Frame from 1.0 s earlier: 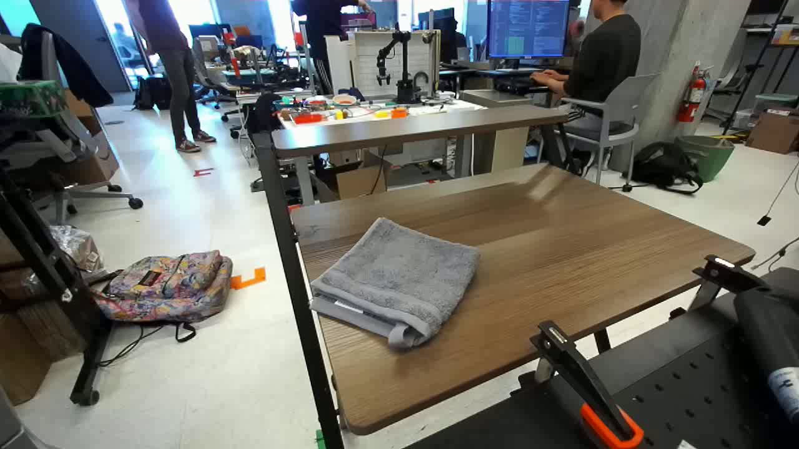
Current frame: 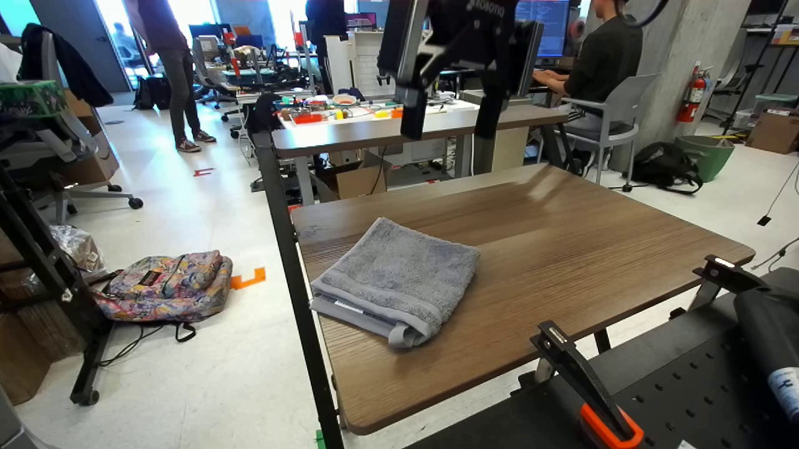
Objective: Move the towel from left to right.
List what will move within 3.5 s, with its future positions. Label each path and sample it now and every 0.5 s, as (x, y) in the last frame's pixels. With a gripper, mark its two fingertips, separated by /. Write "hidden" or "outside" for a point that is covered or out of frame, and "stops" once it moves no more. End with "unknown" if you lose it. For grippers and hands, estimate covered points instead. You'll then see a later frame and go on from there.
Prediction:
folded gray towel: (397, 282) (397, 282) (397, 282) (399, 281) (424, 270) (454, 255) (503, 226) (536, 207)
black robot gripper: (411, 137)/(484, 137) (406, 189)/(474, 181) (401, 242)/(463, 225) (397, 290)/(454, 265) (423, 278)/(473, 256) (453, 263)/(497, 245) (500, 232)/(543, 221) (532, 211)/(573, 206)

